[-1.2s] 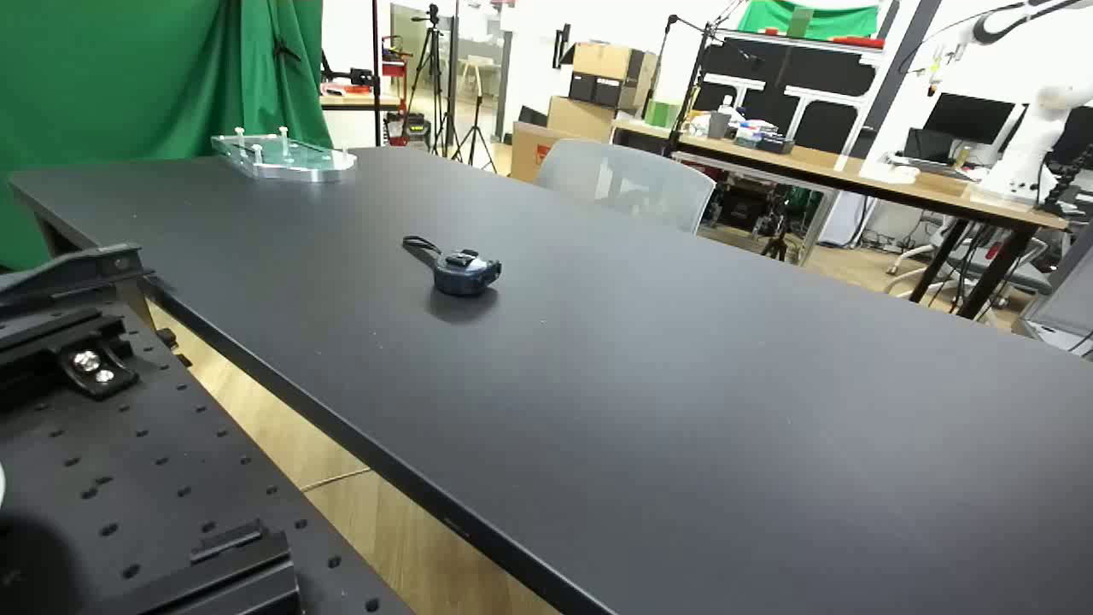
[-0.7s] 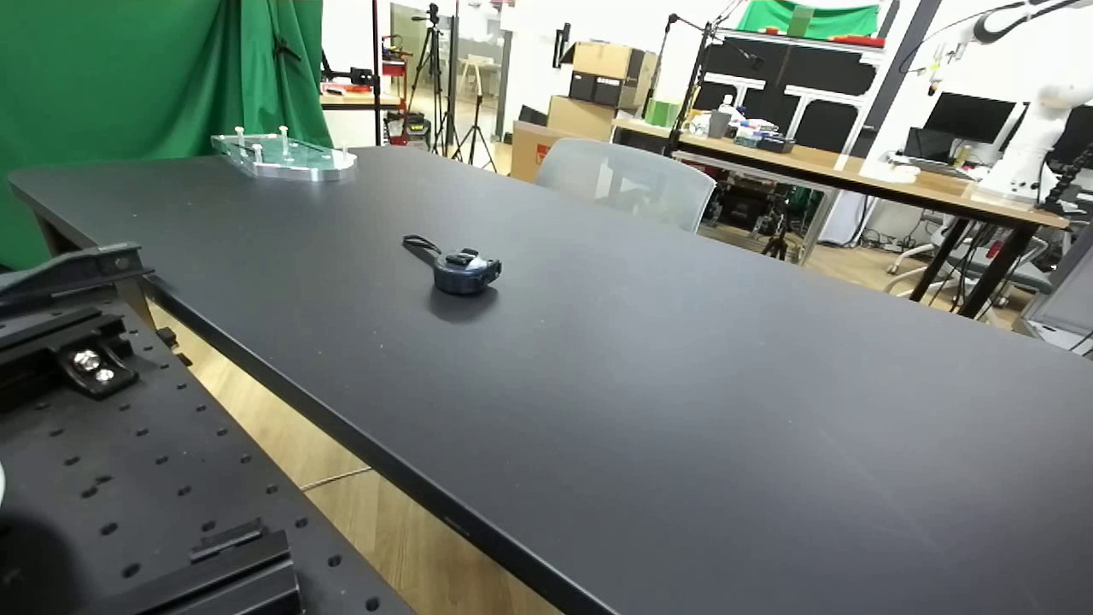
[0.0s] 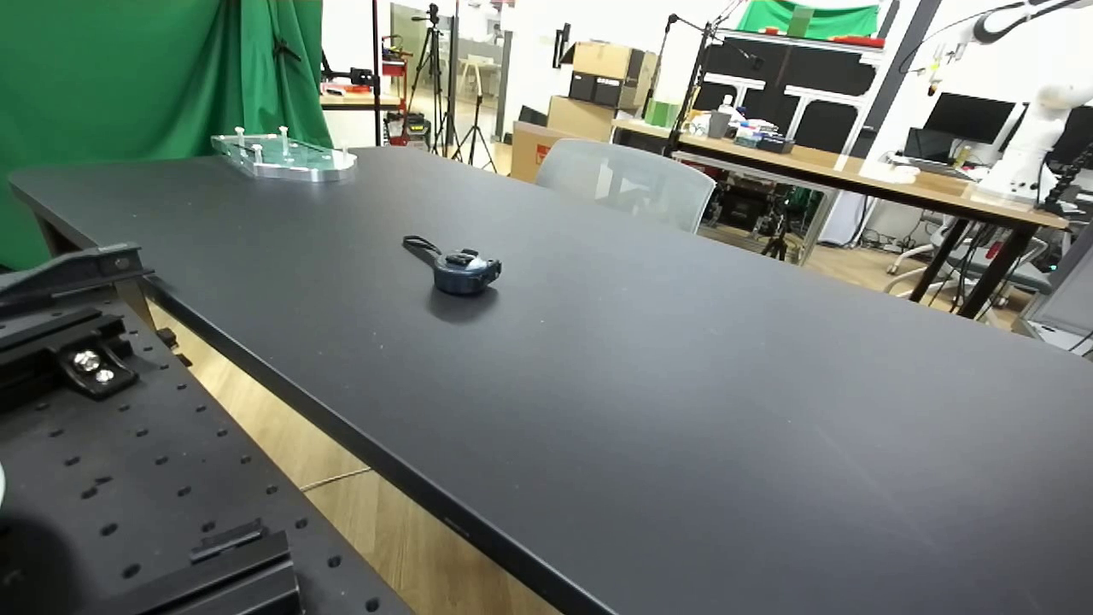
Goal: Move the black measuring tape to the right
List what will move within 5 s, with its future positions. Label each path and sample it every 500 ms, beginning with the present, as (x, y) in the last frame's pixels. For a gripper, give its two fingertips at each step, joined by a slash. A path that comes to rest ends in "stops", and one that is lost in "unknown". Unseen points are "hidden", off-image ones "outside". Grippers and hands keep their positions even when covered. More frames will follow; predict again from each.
black measuring tape: (465, 272) (465, 272) (465, 272) (465, 272) (465, 272) (465, 272) (465, 272) (465, 272) (465, 272) (471, 272) (491, 264)
gripper: outside outside (498, 71)/(413, 58) (502, 92)/(418, 79) (498, 161)/(419, 146) (491, 230)/(415, 211) (501, 260)/(430, 239) (511, 269)/(442, 250) (499, 274)/(430, 256) (491, 283)/(442, 270) (513, 272)/(465, 260)

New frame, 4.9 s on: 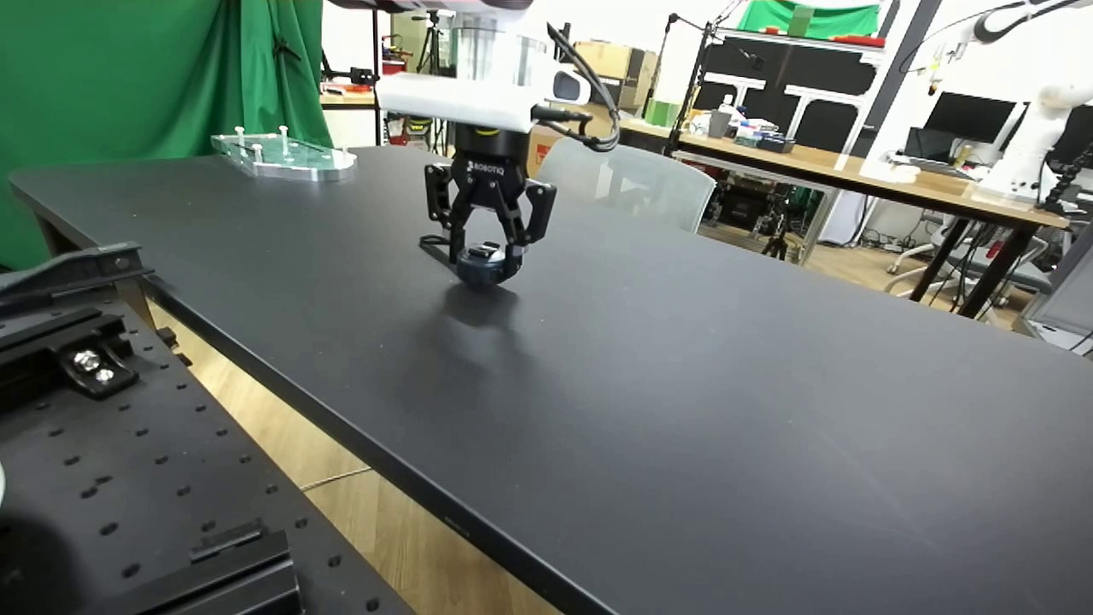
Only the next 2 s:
black measuring tape: (485, 265) (530, 261) (576, 258) (584, 289) (586, 290)
gripper: (506, 275)/(459, 263) (558, 262)/(511, 248) (594, 273)/(548, 256) (605, 305)/(559, 286) (625, 294)/(561, 268)

